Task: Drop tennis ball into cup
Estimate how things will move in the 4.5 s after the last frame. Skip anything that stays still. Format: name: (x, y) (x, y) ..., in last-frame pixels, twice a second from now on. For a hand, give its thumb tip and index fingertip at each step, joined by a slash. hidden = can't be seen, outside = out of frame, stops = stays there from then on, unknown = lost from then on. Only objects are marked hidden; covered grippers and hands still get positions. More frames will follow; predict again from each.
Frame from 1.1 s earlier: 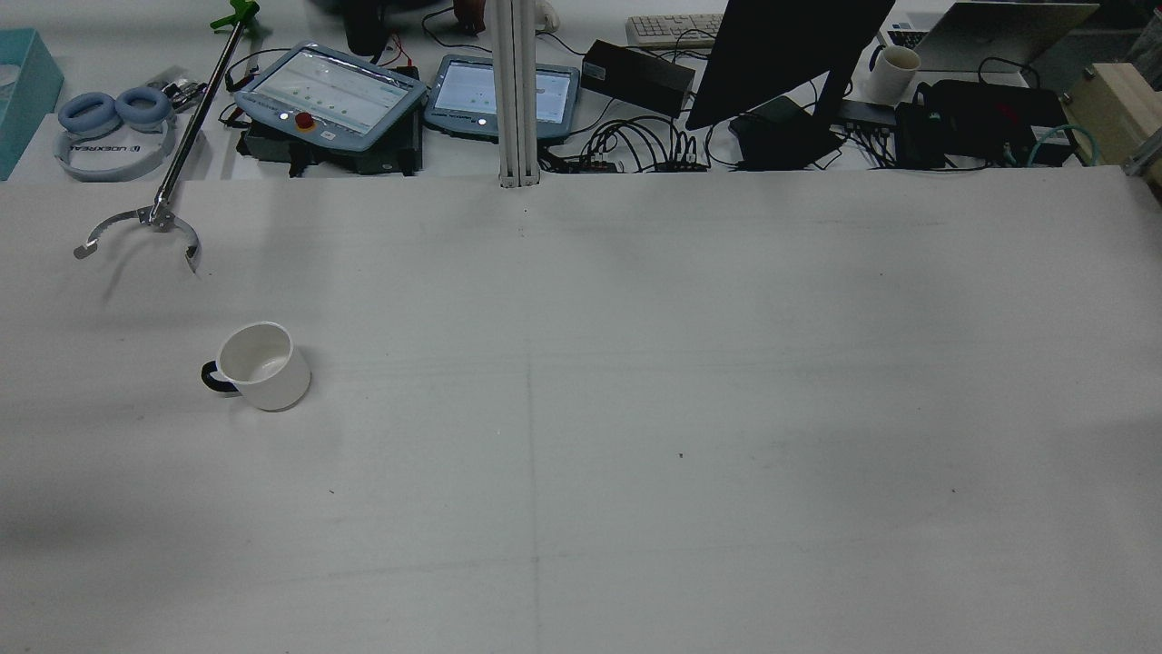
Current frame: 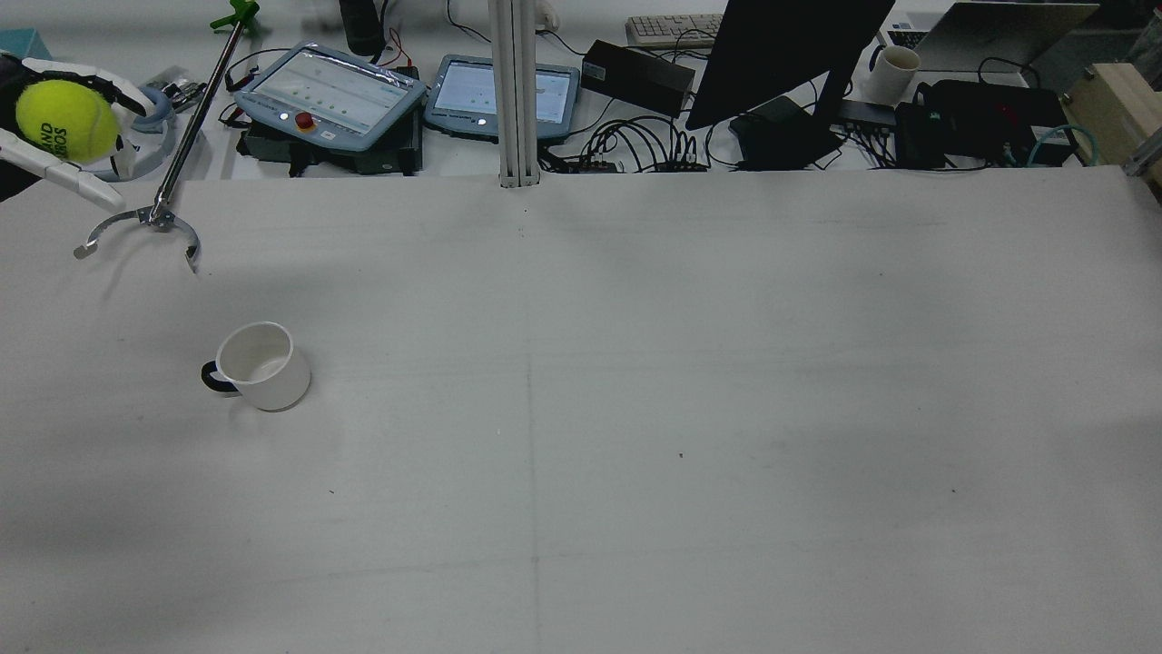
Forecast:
yellow tennis ball: (67, 124) (133, 171) (172, 203) (218, 245) (237, 299) (257, 353) (261, 369) stops
robot hand: (118, 202)/(153, 109) (172, 251)/(211, 158) (210, 280)/(251, 189) (251, 311)/(294, 229) (252, 310)/(292, 218) (254, 309)/(291, 208) (244, 280)/(279, 174) (200, 209)/(220, 109) (97, 83)/(75, 10) (93, 74)/(67, 4)

